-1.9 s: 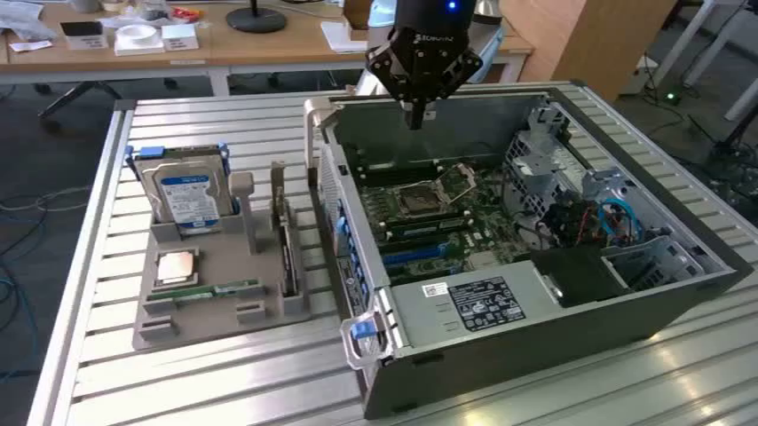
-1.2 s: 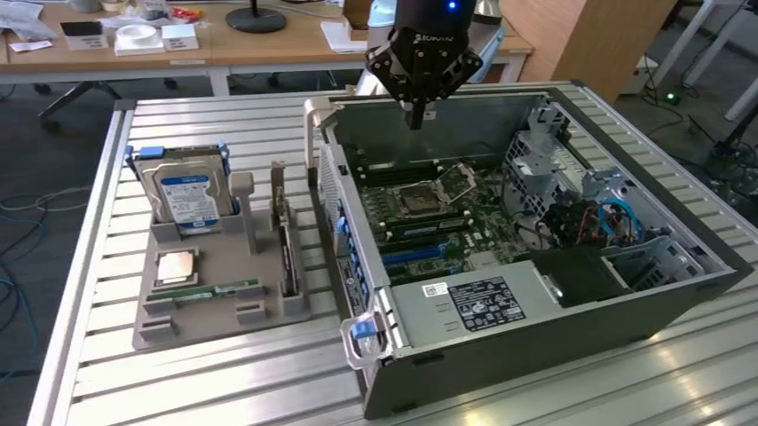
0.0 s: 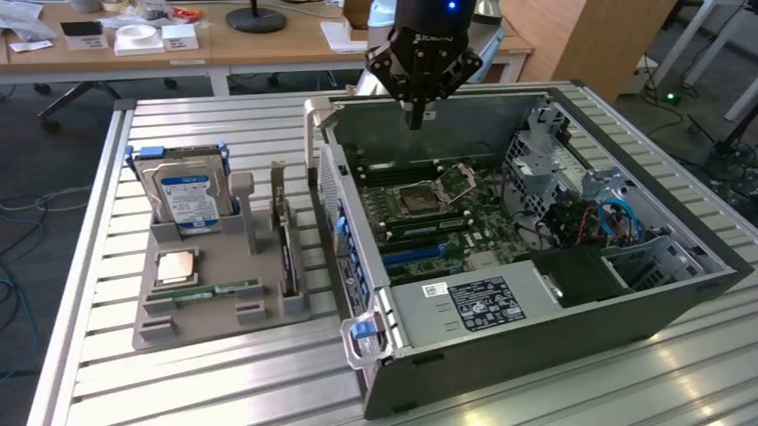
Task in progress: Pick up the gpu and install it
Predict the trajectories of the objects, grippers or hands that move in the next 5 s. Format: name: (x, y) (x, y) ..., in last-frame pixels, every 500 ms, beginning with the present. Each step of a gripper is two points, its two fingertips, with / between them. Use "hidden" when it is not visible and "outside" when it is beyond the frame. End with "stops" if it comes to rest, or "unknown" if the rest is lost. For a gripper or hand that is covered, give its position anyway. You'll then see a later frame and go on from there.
gripper: (410, 127)/(410, 127) (404, 127)/(404, 127) (393, 128)/(393, 128) (381, 129)/(381, 129) (370, 129)/(369, 129) (357, 129)/(357, 129) (344, 130)/(343, 130) (329, 130)/(329, 130) (314, 131)/(314, 131) (301, 131)/(300, 131) (290, 131)/(289, 131)

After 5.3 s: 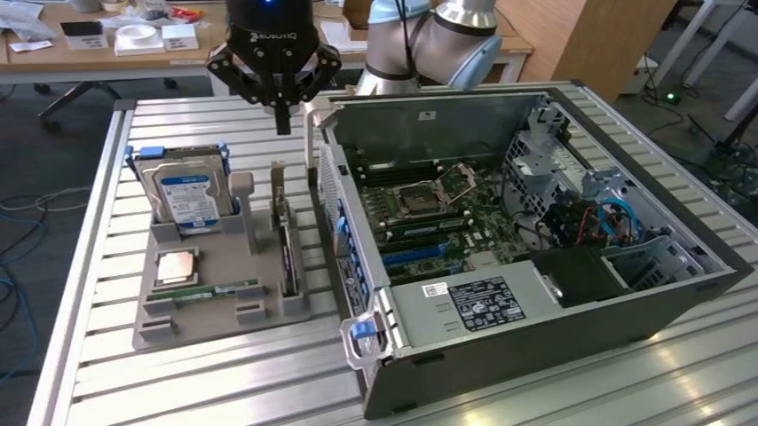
gripper: (285, 132)/(284, 132) (282, 132)/(282, 132) (280, 132)/(279, 132) (279, 133)/(279, 133) (280, 137)/(279, 137) (280, 143)/(279, 143) (280, 150)/(279, 150) (279, 157)/(279, 157) stops

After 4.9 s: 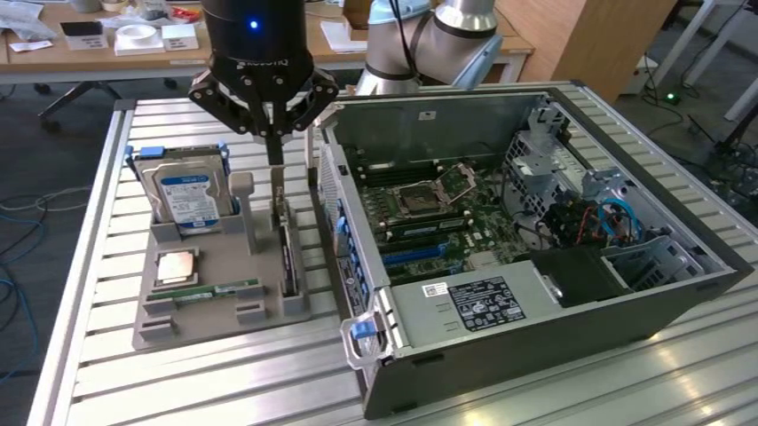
gripper: (277, 162)/(276, 162) (277, 162)/(276, 162) (277, 163)/(276, 163) (277, 163)/(276, 163) (277, 163)/(276, 163) (287, 162)/(266, 163) (295, 161)/(258, 163) (295, 165)/(259, 167) (295, 171)/(260, 173) (296, 177)/(261, 179) (296, 182)/(262, 184)

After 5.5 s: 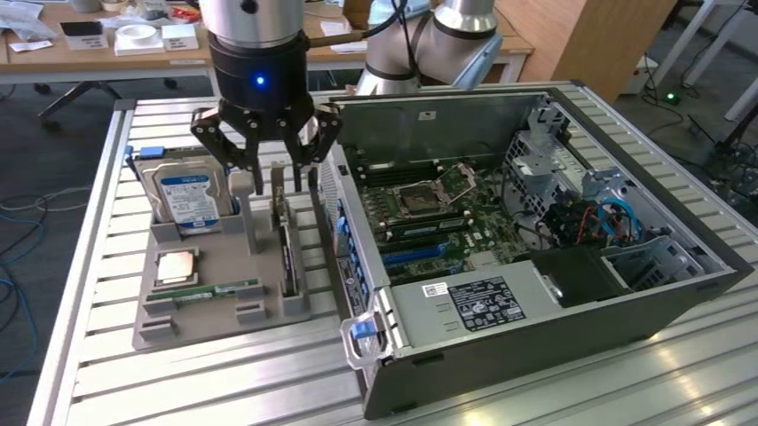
gripper: (296, 188)/(263, 190) (297, 192)/(263, 194) (297, 193)/(263, 195) (297, 196)/(264, 198) (297, 201)/(265, 203) (298, 206)/(265, 208) (298, 211)/(266, 213) (298, 215)/(267, 218) (298, 220)/(268, 222) (299, 224)/(268, 227) (299, 228)/(269, 231)

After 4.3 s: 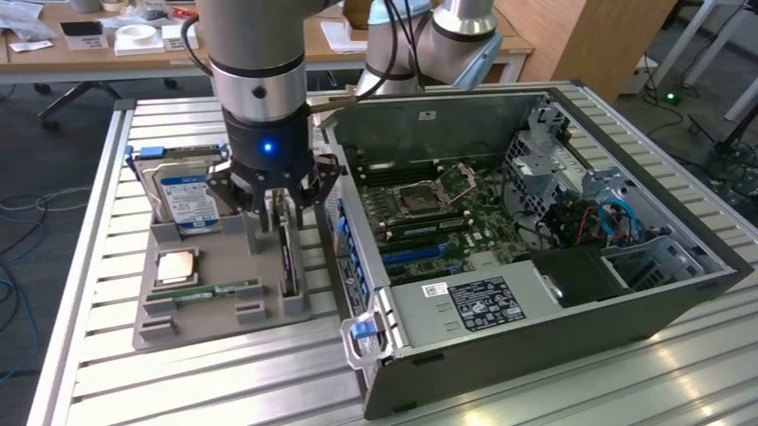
gripper: (299, 223)/(268, 225) (299, 227)/(269, 229) (299, 231)/(269, 233) (299, 230)/(269, 233) (300, 232)/(271, 234) (300, 235)/(271, 238) stops

